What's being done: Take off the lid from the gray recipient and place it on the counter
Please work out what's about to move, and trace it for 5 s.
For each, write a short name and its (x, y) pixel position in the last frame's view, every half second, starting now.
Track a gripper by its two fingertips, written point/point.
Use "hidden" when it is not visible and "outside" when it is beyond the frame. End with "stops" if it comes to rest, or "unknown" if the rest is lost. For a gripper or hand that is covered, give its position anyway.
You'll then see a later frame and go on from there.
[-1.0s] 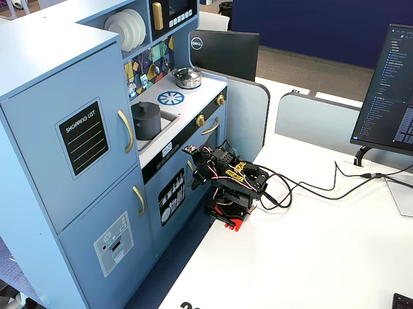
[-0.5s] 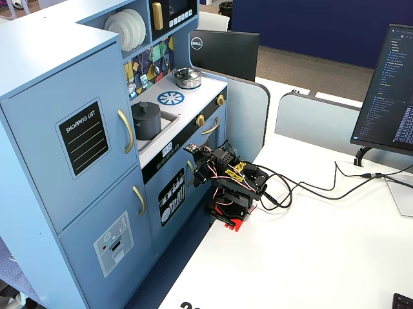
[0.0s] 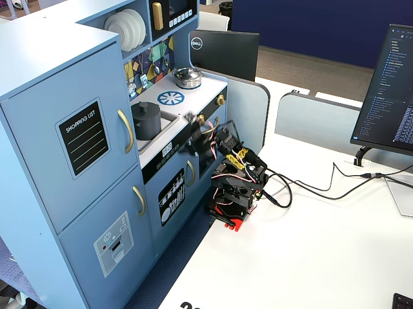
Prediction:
gray pot lid: (145, 110) (145, 110) (145, 110) (145, 110) (145, 110) (145, 110) (148, 89) (186, 85) (183, 94) (179, 103) (180, 105)
black robot gripper: (180, 152)/(182, 148) (157, 119)/(166, 111) (145, 113)/(156, 105) (139, 111)/(148, 103) (137, 112)/(145, 104) (137, 109)/(141, 106) (144, 88)/(148, 84) (179, 83)/(183, 80) (177, 93)/(181, 90) (175, 102)/(179, 99) (170, 103)/(180, 100)

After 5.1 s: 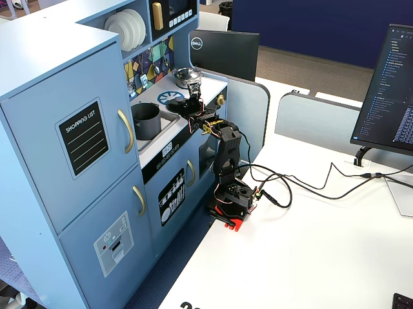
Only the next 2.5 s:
black robot gripper: (169, 102)/(181, 100) (177, 111)/(185, 107) (185, 151)/(186, 147) (190, 187)/(188, 184) (193, 191)/(192, 188) (192, 191)/(192, 189)

